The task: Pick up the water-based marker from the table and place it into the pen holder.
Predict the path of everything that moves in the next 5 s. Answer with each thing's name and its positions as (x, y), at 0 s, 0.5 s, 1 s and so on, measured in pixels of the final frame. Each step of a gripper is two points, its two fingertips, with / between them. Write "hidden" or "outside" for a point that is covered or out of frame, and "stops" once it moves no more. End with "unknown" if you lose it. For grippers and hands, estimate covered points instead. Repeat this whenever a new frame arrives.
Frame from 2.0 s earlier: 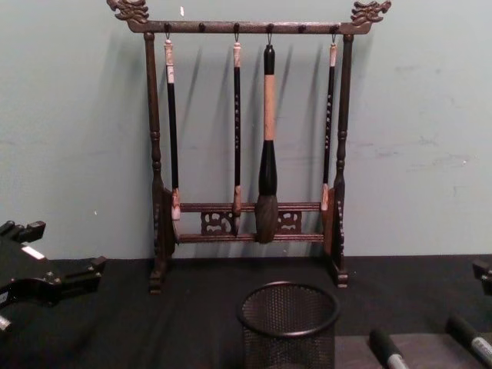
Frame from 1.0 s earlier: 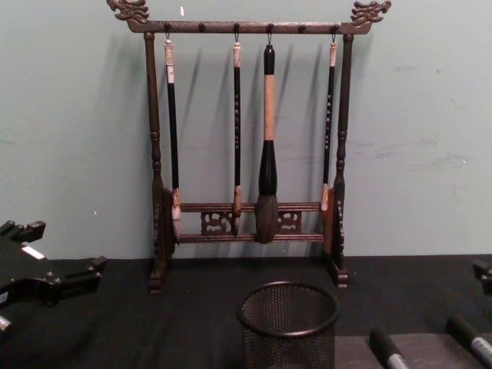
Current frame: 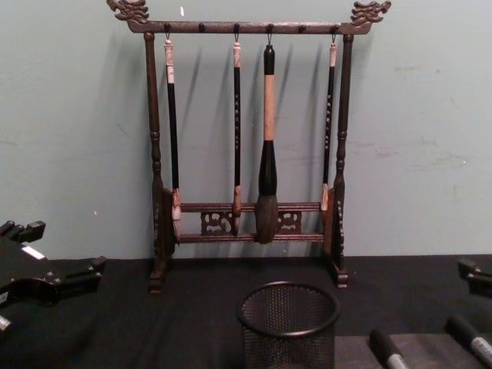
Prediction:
robot's right gripper: (466, 267)/outside (436, 280)/outside (404, 314)/(458, 284) (384, 343)/(436, 310) (376, 367)/(427, 334) outside/(427, 351) outside/(429, 355) outside/(428, 354) outside/(427, 361) outside/(426, 362) outside/(417, 366)

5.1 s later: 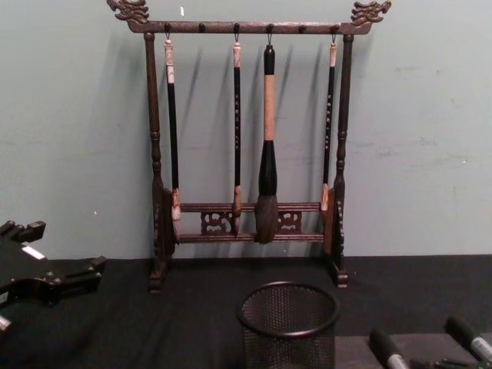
grey marker with black cap: (402, 367) (394, 367) (404, 343) (410, 292) (389, 261) (357, 226) (324, 224) (295, 226) (268, 236) (256, 243) (251, 246)
robot's right gripper: outside/(415, 367) outside (403, 347)/(414, 340) (413, 299)/(425, 294) (387, 264)/(398, 258) (358, 232)/(369, 226) (322, 228)/(333, 222) (294, 230)/(305, 224) (269, 240)/(280, 234) (248, 250)/(259, 243) (248, 250)/(259, 244)

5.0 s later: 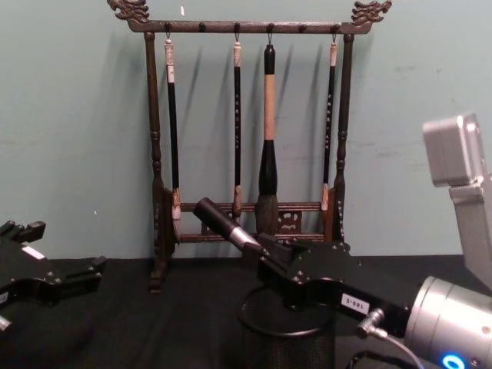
grey marker with black cap: (251, 246) (259, 283) (268, 320) stops
robot's right gripper: (248, 250)/(259, 244) (244, 251)/(261, 241) (231, 258)/(270, 235) (227, 262)/(276, 233) (253, 259)/(301, 234) (287, 262)/(339, 238) (336, 254)/(391, 238) (379, 261)/(438, 250) (414, 277)/(476, 266) (439, 297)/outside (447, 317)/outside

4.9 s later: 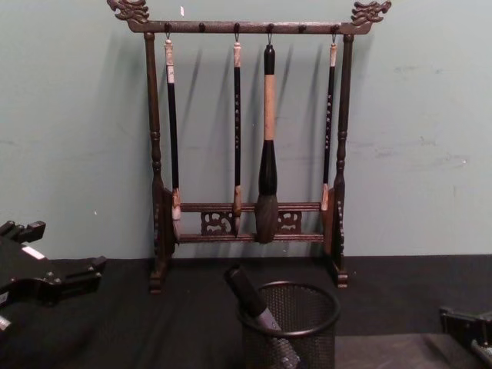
grey marker with black cap: (487, 354) (487, 354) (487, 354) (487, 354) (487, 354) (484, 355) (480, 354) (477, 350) (467, 324) (455, 307) (435, 291)
robot's right gripper: (447, 315)/outside (444, 329)/outside (439, 346)/outside (436, 353)/outside (438, 351)/outside (452, 348)/(482, 341) (461, 346)/(475, 343) (459, 342)/(473, 339) (446, 316)/(459, 313) (438, 302)/(451, 299) (427, 287)/(440, 284)

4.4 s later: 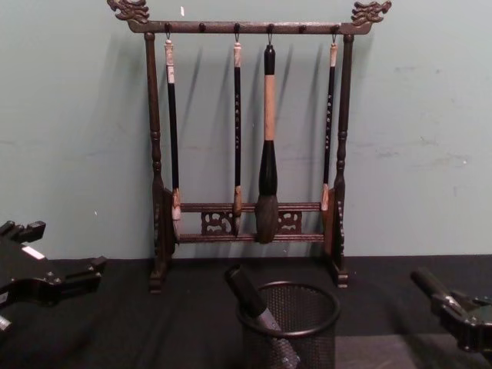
grey marker with black cap: (459, 311) (439, 294) (419, 277) (392, 256) (363, 234) (331, 225) (302, 229) (284, 232) (269, 231) (260, 229) (257, 228)
robot's right gripper: (439, 303)/(452, 300) (430, 291)/(443, 287) (401, 266)/(414, 262) (372, 238)/(384, 234) (341, 216)/(352, 212) (312, 208)/(324, 204) (279, 215)/(291, 209) (261, 219)/(273, 213) (244, 217)/(256, 211) (235, 217)/(247, 210) (235, 217)/(247, 211)

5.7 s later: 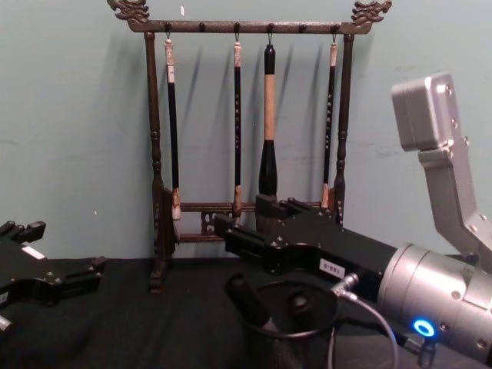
robot's right gripper: (220, 222)/(258, 203) (213, 228)/(266, 200) (231, 223)/(285, 198) (269, 208)/(325, 188) (319, 206)/(377, 189) (349, 210)/(407, 195) (371, 232)/(429, 219) (373, 260)/(430, 248) (367, 276)/(424, 261) (366, 284)/(423, 267) (366, 283)/(423, 266)

